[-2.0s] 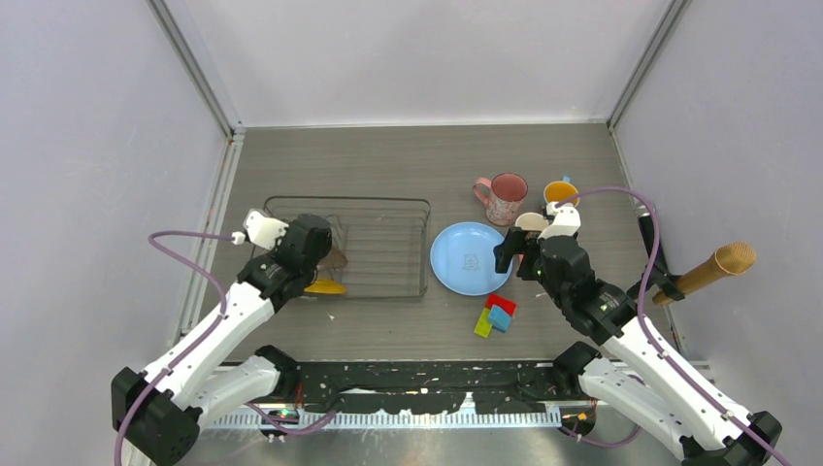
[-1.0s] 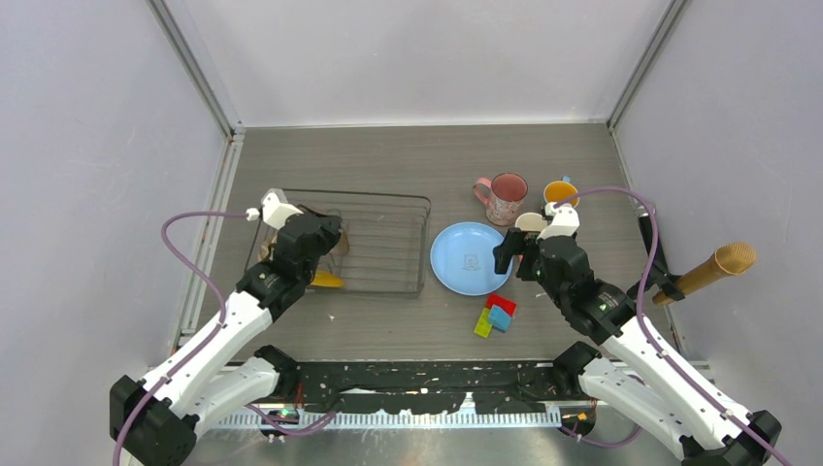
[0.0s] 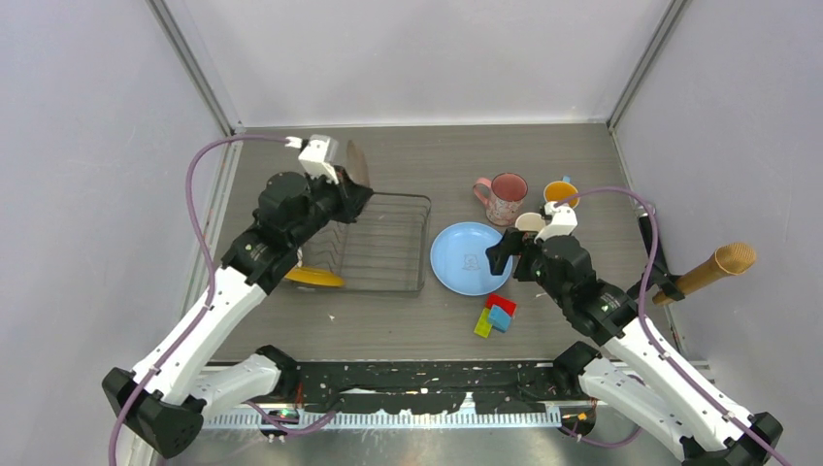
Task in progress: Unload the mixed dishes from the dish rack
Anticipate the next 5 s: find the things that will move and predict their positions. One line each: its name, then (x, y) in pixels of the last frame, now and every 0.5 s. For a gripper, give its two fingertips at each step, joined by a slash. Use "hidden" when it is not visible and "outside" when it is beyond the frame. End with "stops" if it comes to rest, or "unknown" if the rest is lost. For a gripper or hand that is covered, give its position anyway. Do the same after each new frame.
translucent square plate: (356, 170) (422, 213) (429, 235) (437, 249) (443, 252) (447, 252) (479, 245) (480, 254) (473, 259) stops
robot's left gripper: (370, 190)/(372, 190) (414, 247)/(415, 249) (424, 273)/(424, 275) (430, 287)/(430, 289) (437, 291)/(437, 293) (442, 265)/(445, 309) (389, 238)/(423, 274) (312, 253)/(354, 260) (291, 272)/(332, 268) (285, 282)/(325, 273) (293, 284)/(333, 275)
robot's right gripper: (488, 250)/(525, 251) (477, 233)/(510, 242) (456, 232)/(486, 243) (459, 234)/(484, 245) (464, 249)/(469, 250) (474, 252)/(475, 252) (509, 245)/(510, 245) (509, 252)/(511, 253) (500, 255)/(503, 256) (491, 250)/(505, 253) (474, 240)/(507, 247)

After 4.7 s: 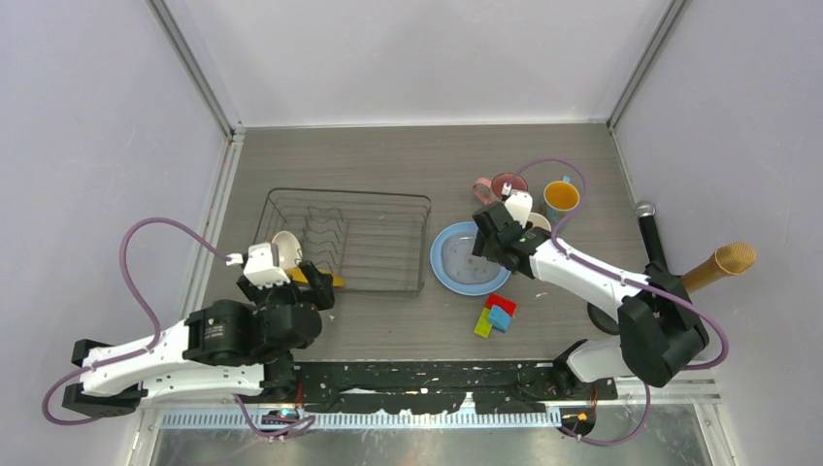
yellow patterned plate: (312, 275) hidden hidden (312, 275) (312, 275) (311, 274) (312, 266) (314, 256) (326, 244) (411, 234) (450, 253)
robot's left gripper: (290, 283)/(331, 275) (293, 286)/(332, 273) (303, 282)/(335, 266) (302, 274)/(328, 257) (315, 267)/(329, 259) (317, 262)/(325, 257) (321, 258)/(327, 255) (322, 255)/(326, 252) (326, 244)/(328, 242) (403, 227)/(405, 229) (439, 282)/(439, 286)
robot's right gripper: (482, 246)/(508, 252) (474, 228)/(511, 236) (484, 230)/(522, 238) (490, 233)/(528, 241) (492, 235)/(531, 243) (492, 236)/(531, 244) (493, 236)/(532, 244) (495, 240)/(534, 246) (490, 239)/(529, 245) (480, 235)/(516, 241) (494, 219)/(531, 232)

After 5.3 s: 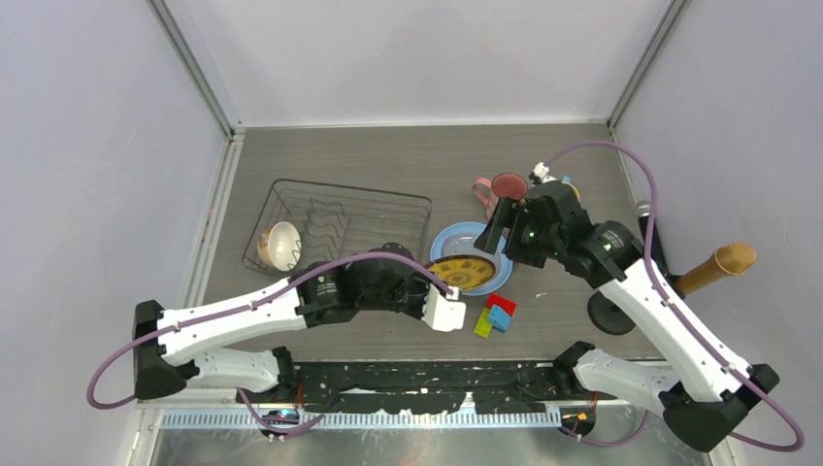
yellow patterned plate: (460, 272) (462, 275) (470, 275) (491, 253) (486, 250) (479, 251) (477, 252) (473, 254) (469, 255) stops
robot's left gripper: (442, 288)/(441, 292) (444, 290)/(443, 294) (452, 270)/(444, 316) (421, 247)/(439, 293) (322, 229)/(366, 234) (299, 238)/(339, 229) (291, 244)/(331, 233) (283, 253)/(324, 241) (269, 257)/(310, 243) (247, 250)/(282, 236) (254, 245)/(278, 237)
robot's right gripper: (476, 244)/(507, 253) (479, 267)/(489, 270) (489, 259)/(491, 259) (519, 239)/(521, 240) (510, 235)/(512, 236) (502, 236)/(504, 237) (498, 237)/(505, 239) (490, 239)/(509, 242) (473, 234)/(508, 237) stops

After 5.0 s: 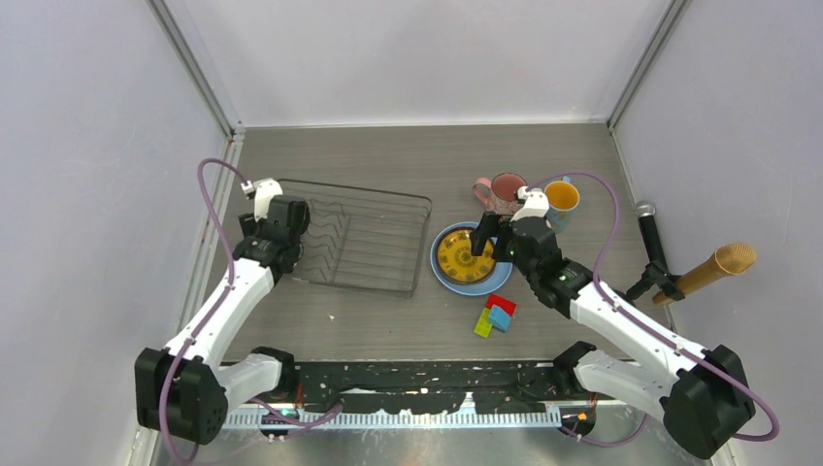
cream bowl: hidden hidden hidden hidden hidden hidden hidden (405, 282) (418, 281) (431, 281) (463, 275)
robot's left gripper: (255, 244)/(278, 237) (257, 248)/(272, 244) (260, 249)/(266, 247) (254, 237)/(258, 236) (254, 225)/(257, 225) (247, 219)/(251, 218) (329, 232)/(332, 232) (385, 270)/(388, 271) (398, 268)/(401, 269) (412, 267)/(415, 268) (395, 250)/(428, 267)
robot's right gripper: (471, 234)/(507, 236) (471, 235)/(507, 236) (471, 235)/(506, 236) (470, 236)/(506, 237) (470, 236)/(506, 237) (470, 236)/(505, 237) (466, 240)/(500, 239) (425, 251)/(453, 246) (427, 277)/(455, 269) (451, 276)/(454, 275) (476, 267)/(480, 266)

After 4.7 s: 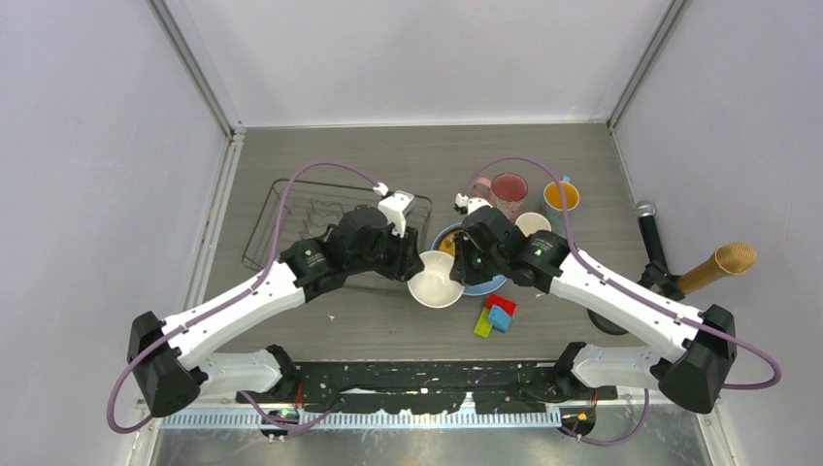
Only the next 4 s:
cream bowl: (436, 279) (482, 271) (529, 263) (564, 257) (561, 268) (559, 277) stops
robot's left gripper: (411, 260)/(424, 266) (385, 246)/(419, 262) (373, 247)/(409, 262) (362, 247)/(399, 260) (349, 247)/(387, 258) (347, 249)/(386, 259) (348, 250)/(387, 259) (348, 250)/(387, 258) (336, 252)/(376, 254)
robot's right gripper: (454, 275)/(457, 274) (515, 258)/(519, 259) (562, 276)/(565, 278) (587, 276)/(589, 279) (581, 293)/(584, 296) (571, 299)/(574, 302) (566, 285)/(580, 303) (566, 258)/(595, 288) (573, 228)/(607, 255)

